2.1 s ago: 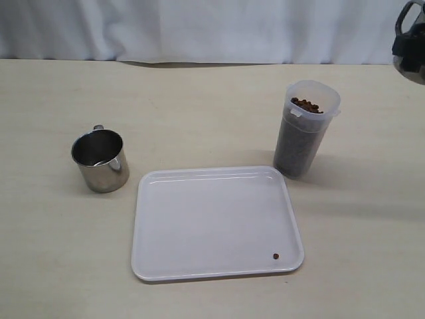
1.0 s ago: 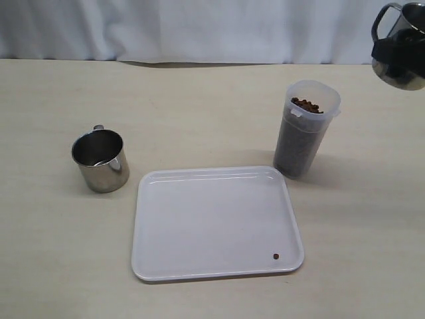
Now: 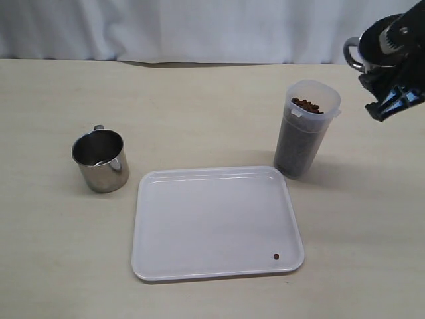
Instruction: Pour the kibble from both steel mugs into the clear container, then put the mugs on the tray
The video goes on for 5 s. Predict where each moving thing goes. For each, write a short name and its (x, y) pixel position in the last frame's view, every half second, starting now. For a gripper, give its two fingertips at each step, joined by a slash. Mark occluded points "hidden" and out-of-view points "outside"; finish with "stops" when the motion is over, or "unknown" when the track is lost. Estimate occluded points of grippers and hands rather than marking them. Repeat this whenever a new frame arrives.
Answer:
steel mug: (384, 52) (380, 45) (377, 38) (374, 33) (356, 43) (350, 44) (348, 43) (346, 41) (345, 32) (345, 31) (341, 35)
robot's right gripper: (369, 74)/(405, 42) (378, 58)/(401, 13) (383, 56)/(399, 10) (382, 48)/(396, 1) (362, 59)/(365, 14) (373, 50)/(372, 5) (358, 43)/(349, 0) (371, 39)/outside (374, 33)/outside (377, 12)/outside (370, 13)/outside

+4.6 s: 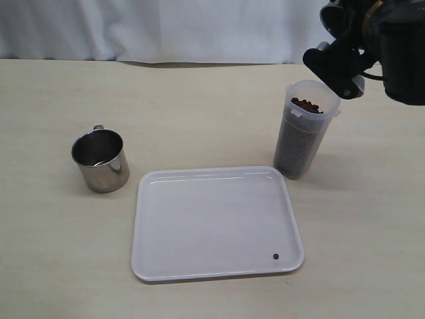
steel mug: (345, 32) (340, 36) (337, 38) (334, 40) (330, 40) (338, 43) (352, 20) (302, 107) (260, 166) (251, 181) (261, 186)
robot's right gripper: (377, 12)/outside (370, 13)/outside (370, 12)/outside (365, 13)/outside (356, 19)/outside (363, 52)/(358, 7) (354, 39)/(396, 6) (264, 123)/(301, 106) (235, 179)/(265, 160) (229, 195)/(254, 173) (244, 204)/(261, 178)

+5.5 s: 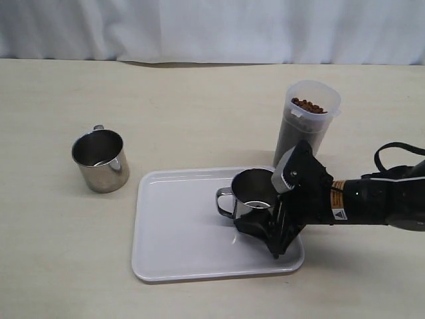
steel mug: (254, 199) (254, 202) (248, 213) (246, 217) stops
robot's right gripper: (239, 219)/(254, 193) (238, 219)/(255, 190) (240, 223)/(256, 191) (243, 217)/(259, 182) (237, 245)/(241, 196) (238, 260)/(234, 204) (231, 181)/(234, 173) (327, 93)/(331, 92) outside outside outside

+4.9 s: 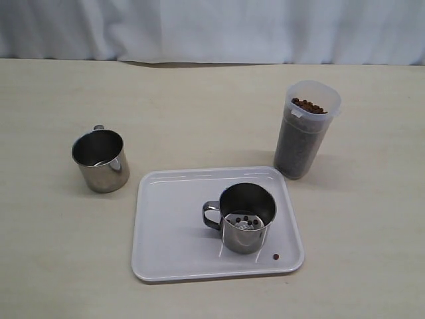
steel mug: (101, 160) (101, 160) (101, 160) (101, 160) (101, 160) (101, 160) (103, 160) (118, 168) (132, 176) (146, 181) (158, 181)
robot's left gripper: outside outside outside (56, 194)/(56, 194) (64, 179)/(96, 195) (85, 153)/(115, 170) (92, 145)/(119, 160) (128, 140)/(148, 164) (142, 162)/(156, 191) (142, 158)/(155, 187) (172, 169)/(181, 198)

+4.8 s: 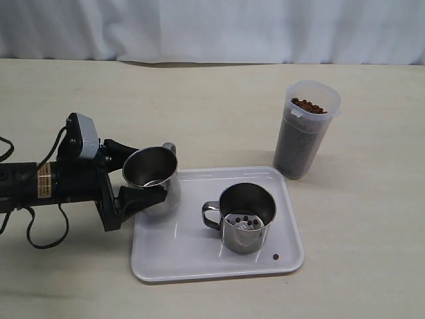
steel mug: (153, 180) (167, 182) (172, 184) (173, 185) (174, 188) (175, 190) stops
robot's left gripper: (154, 162)/(165, 189) (176, 165)/(185, 194) (175, 166)/(185, 199) (176, 170)/(185, 204) (178, 159)/(185, 196) (129, 100)/(135, 109) outside outside outside outside outside

